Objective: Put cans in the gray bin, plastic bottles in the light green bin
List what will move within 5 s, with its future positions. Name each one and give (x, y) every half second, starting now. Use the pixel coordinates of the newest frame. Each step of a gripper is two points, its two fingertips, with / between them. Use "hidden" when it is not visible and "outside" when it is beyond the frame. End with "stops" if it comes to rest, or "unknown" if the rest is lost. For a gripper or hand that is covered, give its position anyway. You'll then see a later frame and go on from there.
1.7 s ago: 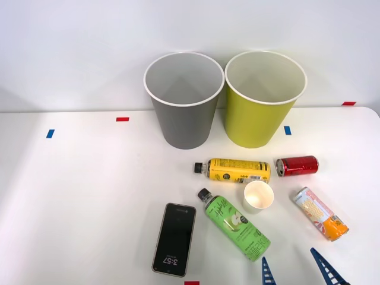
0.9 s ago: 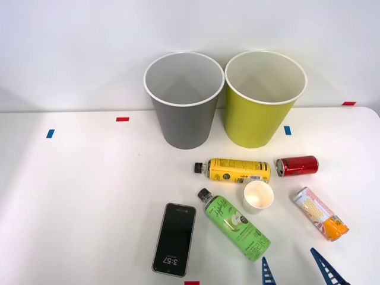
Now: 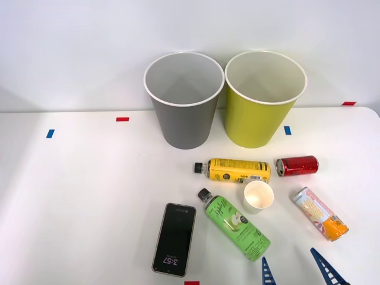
robot's right gripper: (266, 260)/(311, 252) (266, 260)/(311, 252) (266, 260)/(311, 252) (266, 260)/(311, 252) (266, 260)/(311, 252) (266, 260)/(311, 252) (272, 254)/(318, 246) (293, 244)/(340, 233) (328, 243)/(377, 233) (325, 234)/(371, 222) (312, 217)/(352, 201)

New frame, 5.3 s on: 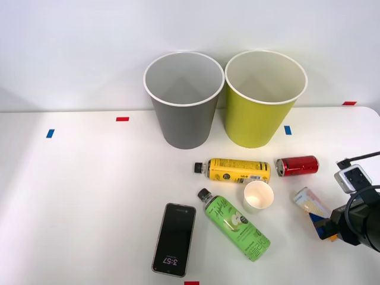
orange and white can: (321, 214) (321, 214) (321, 214) (321, 214) (321, 214) (318, 211) (315, 191) (313, 163) (303, 131) (272, 86) (230, 57)
robot's right gripper: (313, 215)/(352, 198) (307, 213)/(344, 196) (295, 210)/(331, 195) (292, 207)/(327, 193) (290, 208)/(322, 195) (304, 201)/(311, 198) (290, 178)/(291, 178) (300, 149)/(301, 149) (300, 114)/(301, 114) (277, 56)/(278, 56) (216, 26)/(217, 26)

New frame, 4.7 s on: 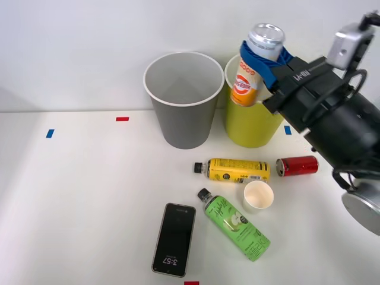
orange and white can: (257, 65) (207, 51) (171, 50) (175, 80) hidden hidden hidden hidden hidden hidden hidden
robot's right gripper: (252, 42)/(253, 42) (185, 20)/(186, 20) (164, 22)/(165, 21) (157, 31)/(186, 21) (178, 54)/(212, 36) (236, 78)/(272, 62) (298, 115)/(336, 103) (324, 161)/(362, 162) (330, 179)/(365, 186) (333, 188)/(368, 200) (327, 193)/(364, 203)

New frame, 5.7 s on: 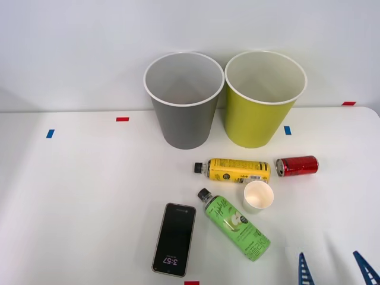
robot's right gripper: (304, 256)/(354, 254) (293, 274)/(341, 270) stops

